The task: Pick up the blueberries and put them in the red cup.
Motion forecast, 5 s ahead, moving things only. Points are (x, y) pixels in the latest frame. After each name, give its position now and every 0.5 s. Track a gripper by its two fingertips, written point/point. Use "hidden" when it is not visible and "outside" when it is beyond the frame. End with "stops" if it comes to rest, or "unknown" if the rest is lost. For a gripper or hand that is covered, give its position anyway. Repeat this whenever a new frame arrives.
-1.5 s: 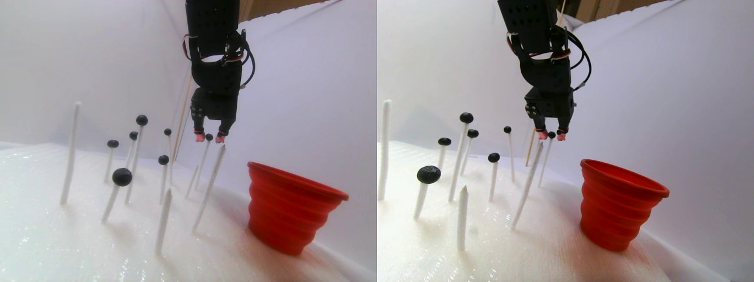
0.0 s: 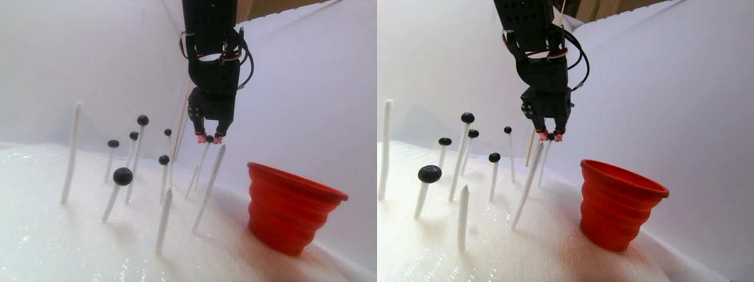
dark blueberry: (210, 139) (207, 134) (204, 129) (216, 127) (230, 125) (245, 123) (264, 125) (280, 127) (285, 127) hidden hidden
black gripper with pink tips: (201, 140)/(218, 141) (199, 135)/(215, 136) (196, 130)/(213, 131) (207, 128)/(224, 129) (221, 127)/(239, 127) (234, 126)/(254, 126) (253, 129)/(274, 127) (268, 131)/(291, 130) (269, 133)/(295, 133) (261, 138)/(289, 138) (246, 141)/(273, 141)

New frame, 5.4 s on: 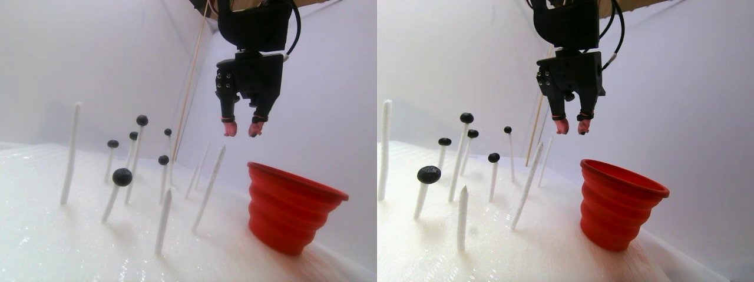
black gripper with pink tips: (230, 134)/(254, 134) (212, 133)/(236, 133) (196, 130)/(220, 131) (185, 126)/(208, 126) (177, 132)/(201, 133) (169, 139)/(194, 140) (164, 144)/(189, 146) (158, 149)/(185, 152) (154, 157)/(181, 160) (154, 161)/(180, 165) (158, 165)/(179, 167)

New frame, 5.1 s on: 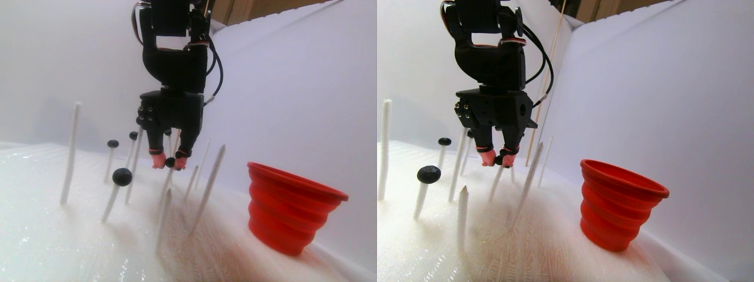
dark blueberry: (170, 162) (171, 162) (170, 157) (168, 153) (184, 139) (205, 142) (227, 130) (254, 129) (269, 121) hidden hidden
black gripper with pink tips: (159, 166)/(179, 167) (160, 166)/(180, 167) (158, 161)/(178, 163) (157, 156)/(177, 157) (172, 142)/(192, 143) (193, 146)/(214, 147) (216, 135)/(237, 135) (242, 133)/(265, 132) (258, 126)/(283, 125) (267, 128)/(294, 126) (275, 130)/(305, 128)

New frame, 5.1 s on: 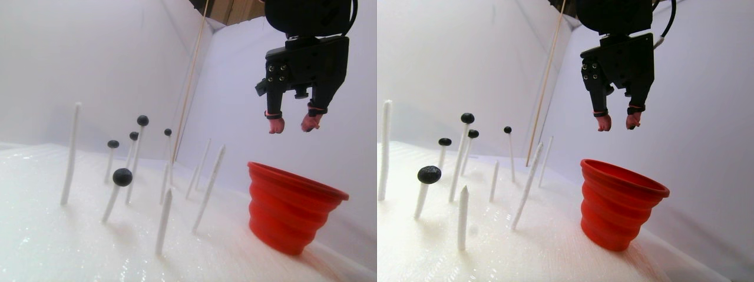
black gripper with pink tips: (277, 130)/(307, 128) (259, 130)/(286, 128) (239, 127)/(263, 125) (214, 115)/(236, 114) (193, 111)/(215, 110) (179, 109)/(200, 108) (173, 116)/(194, 115) (167, 123)/(187, 122) (164, 124)/(185, 124) (161, 127)/(182, 128) (159, 130)/(180, 131)

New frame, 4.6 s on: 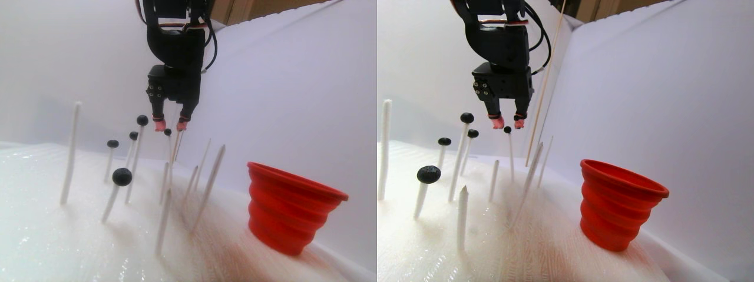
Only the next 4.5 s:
dark blueberry: (167, 132) (167, 132) (167, 132) (169, 132) (169, 132) (168, 133) (165, 126) (164, 123) (178, 122) (194, 116)
black gripper with pink tips: (160, 128)/(181, 129) (159, 131)/(180, 132) (158, 133)/(178, 135) (160, 134)/(179, 134) (161, 134)/(178, 134) (159, 135)/(177, 135) (157, 128)/(174, 128) (154, 125)/(173, 125) (167, 125)/(187, 123) (185, 119)/(203, 118)

